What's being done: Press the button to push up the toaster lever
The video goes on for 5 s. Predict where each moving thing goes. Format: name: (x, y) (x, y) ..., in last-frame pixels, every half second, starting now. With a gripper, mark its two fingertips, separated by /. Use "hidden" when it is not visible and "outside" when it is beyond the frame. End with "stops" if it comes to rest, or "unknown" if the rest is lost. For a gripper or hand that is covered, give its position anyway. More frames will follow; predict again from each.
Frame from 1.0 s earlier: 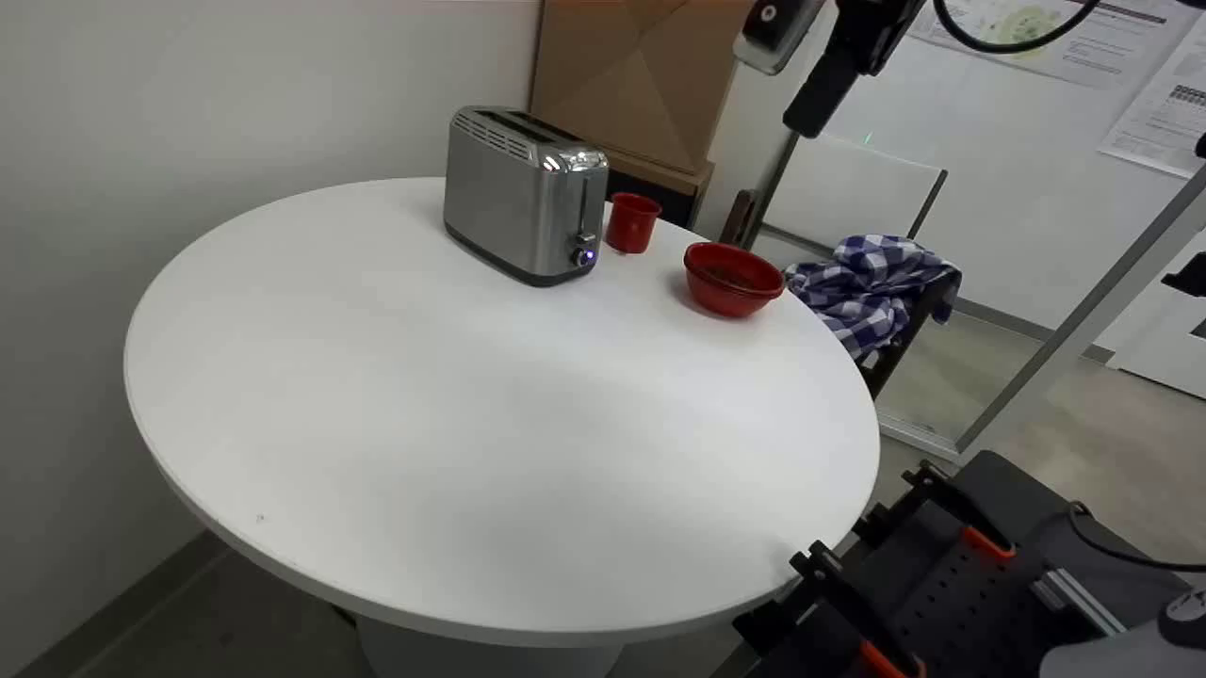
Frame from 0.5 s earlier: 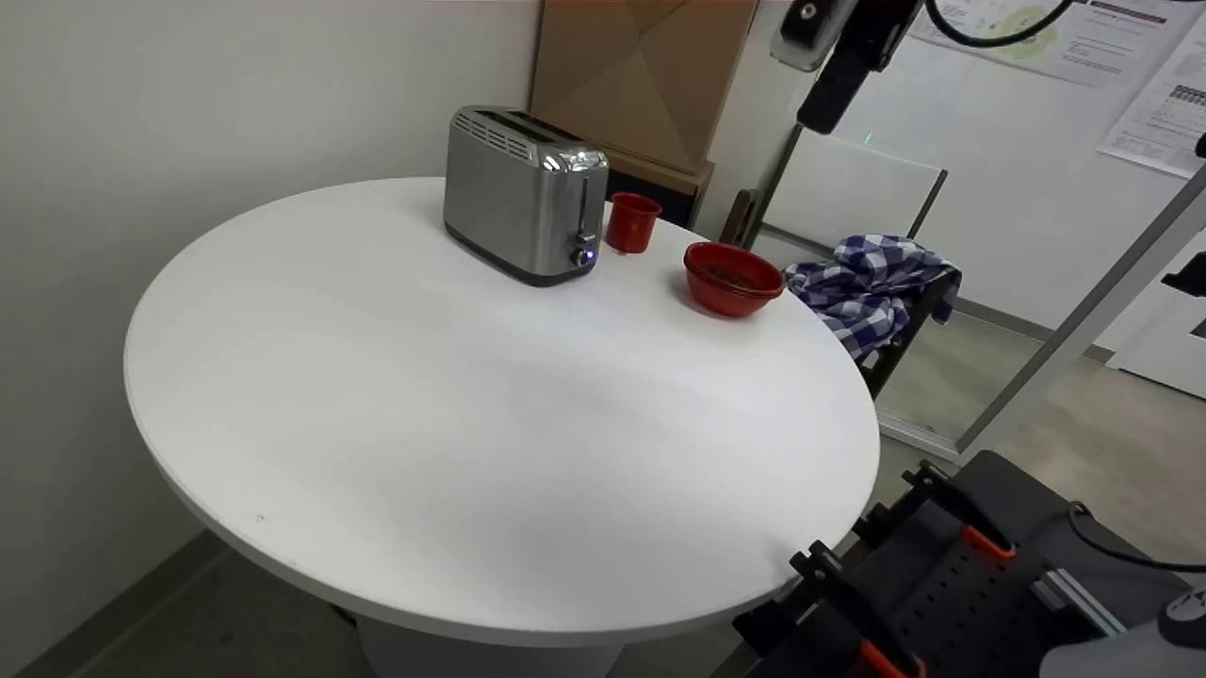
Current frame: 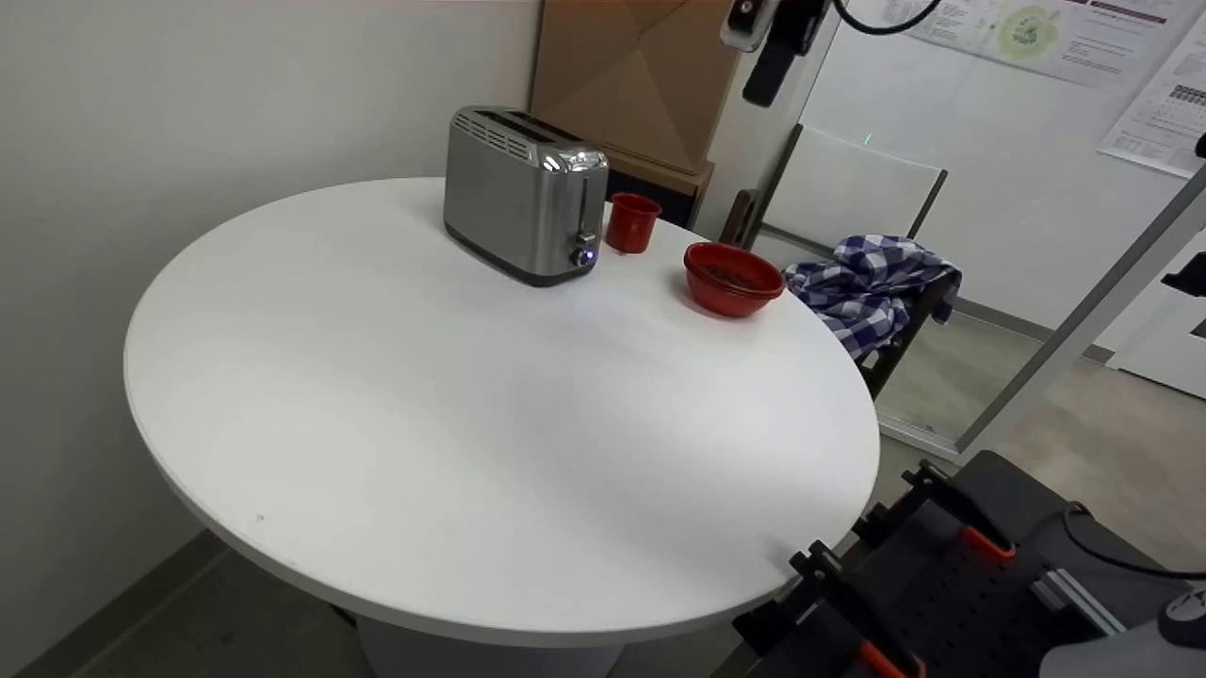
gripper: (755, 104)/(736, 55) (715, 115)/(687, 107) (692, 148)/(665, 161) (688, 171)/(666, 196) (668, 189)/(642, 215) (652, 198)/(622, 223) (652, 206)/(622, 230) (642, 219)/(611, 244) (641, 228)/(610, 252) (637, 230)/(606, 254) (634, 235)/(603, 260)

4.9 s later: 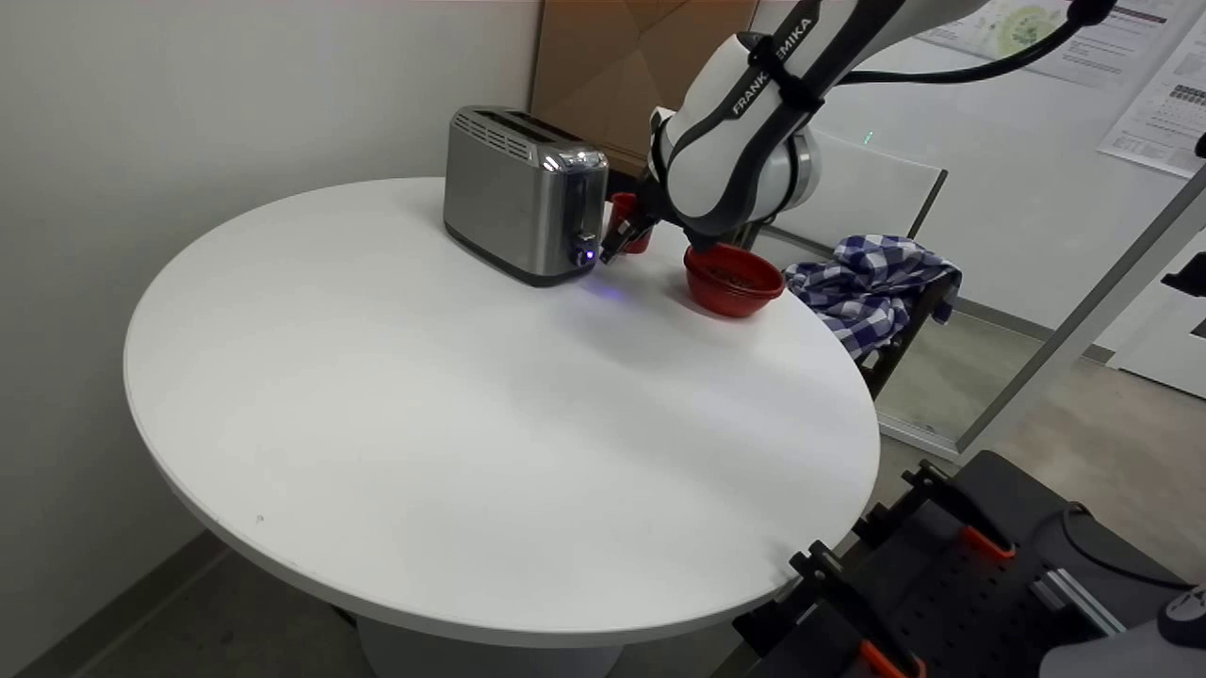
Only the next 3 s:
toaster lever: (588, 237) (588, 237) (584, 232) (586, 196) stops
gripper: (635, 235)/(604, 259) (630, 235)/(598, 259) (622, 234)/(591, 259) (621, 242)/(583, 256) (614, 212)/(567, 204) (701, 146)/(653, 128) (792, 78)/(753, 68)

